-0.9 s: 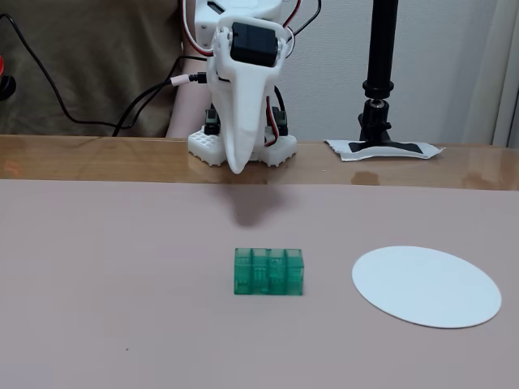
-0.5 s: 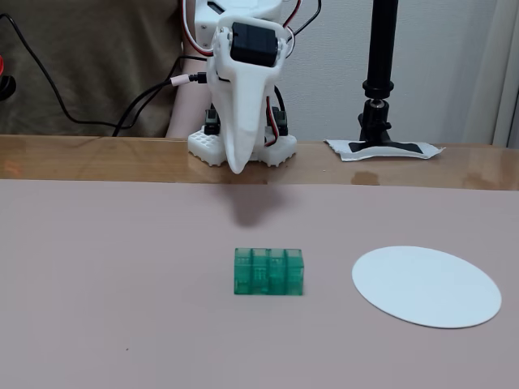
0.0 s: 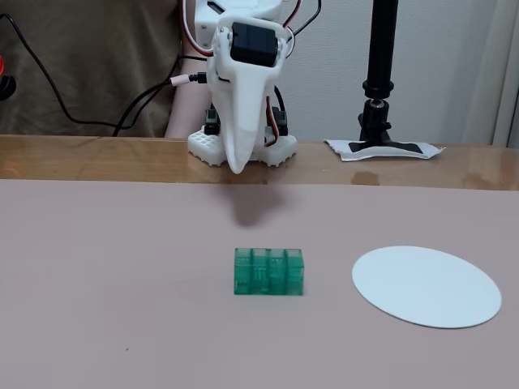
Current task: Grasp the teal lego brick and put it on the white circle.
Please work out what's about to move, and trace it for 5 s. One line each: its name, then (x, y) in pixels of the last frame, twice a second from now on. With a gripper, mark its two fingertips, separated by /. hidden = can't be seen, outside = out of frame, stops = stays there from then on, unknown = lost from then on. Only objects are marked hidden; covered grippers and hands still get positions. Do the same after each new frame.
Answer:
teal lego brick: (268, 271) (268, 271) (268, 271) (268, 271) (268, 271) (268, 271) (268, 271) (271, 250) (287, 154) (372, 132) (418, 214)
white robot gripper: (237, 172)/(237, 166) (237, 172)/(237, 166) (237, 172)/(237, 166) (235, 160)/(235, 155) (236, 131)/(234, 126) (242, 201)/(238, 190) (270, 267)/(248, 234) (273, 274)/(256, 249) (291, 174)/(273, 163) (385, 153)/(355, 141) (435, 237)/(398, 215)

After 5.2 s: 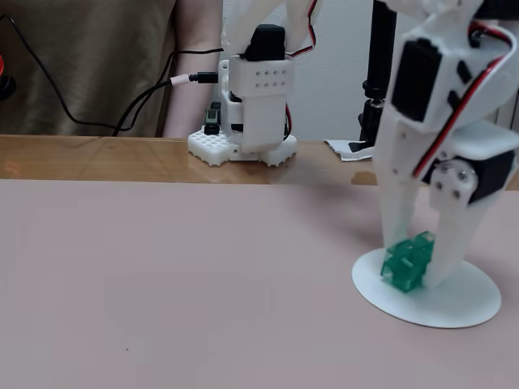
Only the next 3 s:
white robot gripper: (429, 286)/(394, 259) outside outside outside outside (228, 132)/(226, 128) (226, 171)/(226, 166)

